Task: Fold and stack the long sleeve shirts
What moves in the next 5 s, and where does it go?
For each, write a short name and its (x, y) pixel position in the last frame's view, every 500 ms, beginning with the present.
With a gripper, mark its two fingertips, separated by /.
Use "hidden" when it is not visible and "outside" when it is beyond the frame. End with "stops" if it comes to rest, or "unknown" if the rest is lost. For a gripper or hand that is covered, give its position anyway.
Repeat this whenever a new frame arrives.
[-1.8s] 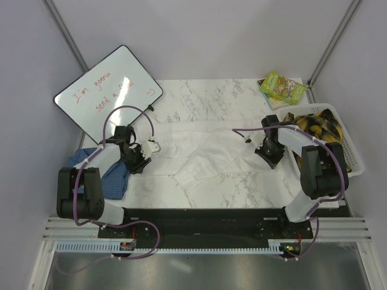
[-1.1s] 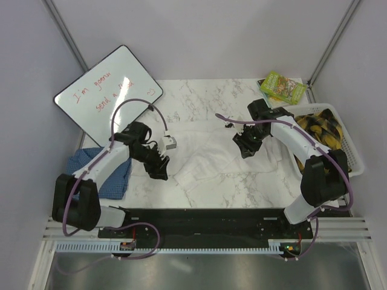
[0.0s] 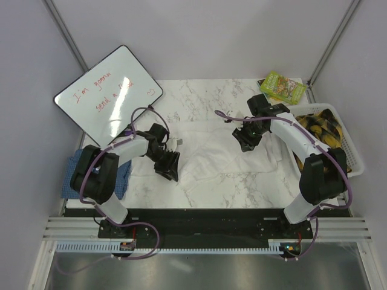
robot's left gripper: (172, 179)/(178, 180) (172, 182)/(179, 182) (174, 180)/(180, 180) (176, 178)/(178, 178) (177, 166)/(177, 166) (164, 151)/(164, 151) (154, 140)/(155, 141) (153, 136)/(160, 141) (156, 139)/(164, 145) (153, 124)/(160, 130) (150, 133)/(155, 137)
robot's right gripper: (243, 151)/(245, 146) (243, 150)/(246, 146) (244, 151)/(247, 146) (244, 152)/(247, 147) (247, 150)/(250, 146) (247, 146)/(252, 140) (245, 145)/(249, 141) (252, 144)/(254, 142) (258, 142)/(262, 139) (256, 136)/(260, 133) (254, 153)/(257, 151)

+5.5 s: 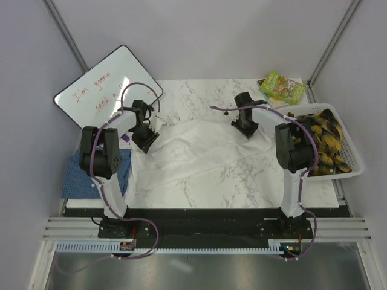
white long sleeve shirt: (197, 151) (198, 161) (209, 167) (203, 167) (198, 159) (200, 153) (204, 151) (214, 149) stops
robot's left gripper: (143, 149)/(147, 153) (151, 172)/(153, 176) (166, 180)/(169, 186) (147, 141)/(158, 146) (145, 138)/(157, 147) (158, 164)/(163, 172) (168, 171)/(171, 176) (181, 175)/(185, 182) (175, 179)/(176, 188) (187, 198)/(186, 200) (188, 196)/(182, 209)
robot's right gripper: (248, 138)/(251, 135) (245, 119)/(249, 116) (248, 138)/(251, 136) (240, 136)/(242, 134) (225, 109)/(228, 104) (233, 112)/(236, 110) (226, 121)/(228, 120) (228, 117)/(231, 114) (245, 150)/(246, 147) (244, 181)/(244, 179) (242, 181)/(242, 173)

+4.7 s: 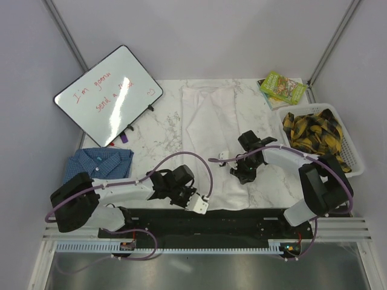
white long sleeve shirt: (214, 149) (214, 149) (214, 149) (214, 149) (214, 151) (212, 153) (211, 144) (210, 134) (209, 127) (209, 124) (209, 123)
robot's left gripper: (190, 200)/(188, 203) (186, 196)/(181, 209) (188, 200)/(182, 212) (193, 200)/(188, 211) (192, 204)/(189, 209) (191, 208)/(191, 208) (193, 181)/(193, 181) (195, 141)/(195, 141) (190, 126)/(190, 126) (190, 119)/(190, 119) (179, 98)/(184, 111)
robot's right gripper: (241, 183)/(241, 181) (251, 190)/(248, 176) (259, 206)/(250, 193) (251, 206)/(244, 198) (246, 206)/(243, 203) (242, 207)/(242, 207) (232, 181)/(232, 181) (232, 140)/(232, 140) (229, 128)/(229, 128) (231, 121)/(231, 121) (234, 114)/(236, 109)

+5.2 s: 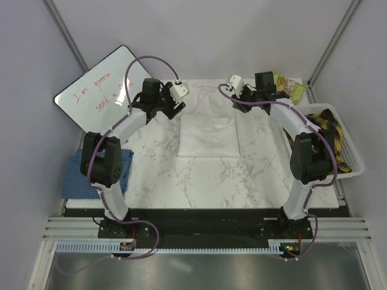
white long sleeve shirt: (209, 123) (209, 123) (209, 123) (209, 123) (209, 123) (209, 123) (214, 143) (215, 144) (210, 140) stops
robot's left gripper: (174, 98)/(182, 111) (193, 142)/(201, 140) (202, 146)/(208, 139) (194, 152)/(200, 144) (189, 151)/(195, 144) (189, 152)/(196, 144) (182, 172)/(190, 164) (195, 139)/(202, 135) (191, 148)/(197, 141) (186, 148)/(192, 161) (175, 182)/(174, 192)
robot's right gripper: (233, 107)/(235, 103) (210, 137)/(216, 137) (204, 133)/(209, 141) (213, 143)/(219, 151) (218, 144)/(225, 151) (216, 147)/(222, 153) (217, 173)/(224, 177) (225, 148)/(233, 150) (221, 143)/(229, 144) (223, 137)/(229, 132) (239, 181)/(239, 171)

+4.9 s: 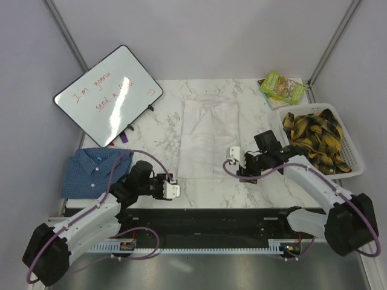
white long sleeve shirt: (210, 140) (210, 140) (210, 140) (210, 140) (210, 141) (209, 147) (210, 148) (207, 156) (205, 165) (204, 169) (204, 169)
robot's left gripper: (175, 180)/(175, 191) (180, 180)/(179, 187) (183, 174)/(182, 179) (183, 174)/(183, 177) (182, 177)/(182, 177) (179, 187)/(179, 187) (182, 152)/(182, 152) (184, 150)/(184, 150) (176, 171)/(177, 178) (191, 150)/(192, 162) (193, 171)/(193, 178)
robot's right gripper: (239, 181)/(240, 169) (239, 186)/(237, 180) (238, 182)/(237, 178) (239, 180)/(237, 175) (238, 178)/(238, 178) (241, 181)/(241, 181) (240, 151)/(240, 151) (235, 152)/(235, 152) (235, 179)/(235, 173) (217, 137)/(220, 131) (205, 150)/(208, 146)

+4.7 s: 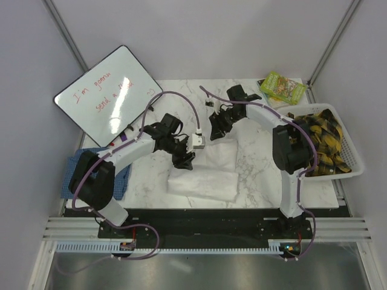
white long sleeve shirt: (204, 169) (204, 172) (201, 183) (201, 183) (201, 183) (203, 174) (203, 173) (201, 186) (200, 188) (200, 180) (200, 179)
robot's left gripper: (192, 160)/(193, 169) (190, 179)/(189, 186) (195, 173)/(194, 184) (198, 181)/(196, 188) (197, 179)/(197, 179) (203, 152)/(203, 152) (203, 149)/(203, 149) (199, 170)/(199, 170) (198, 168)/(198, 168) (199, 156)/(199, 156) (200, 153)/(201, 157)
robot's right gripper: (211, 139)/(214, 135) (205, 159)/(208, 154) (204, 160)/(206, 156) (204, 151)/(206, 148) (205, 154)/(206, 152) (205, 155)/(206, 153) (206, 155)/(206, 153) (203, 163)/(204, 161) (206, 159)/(207, 158) (207, 161)/(208, 160) (212, 144)/(214, 140)

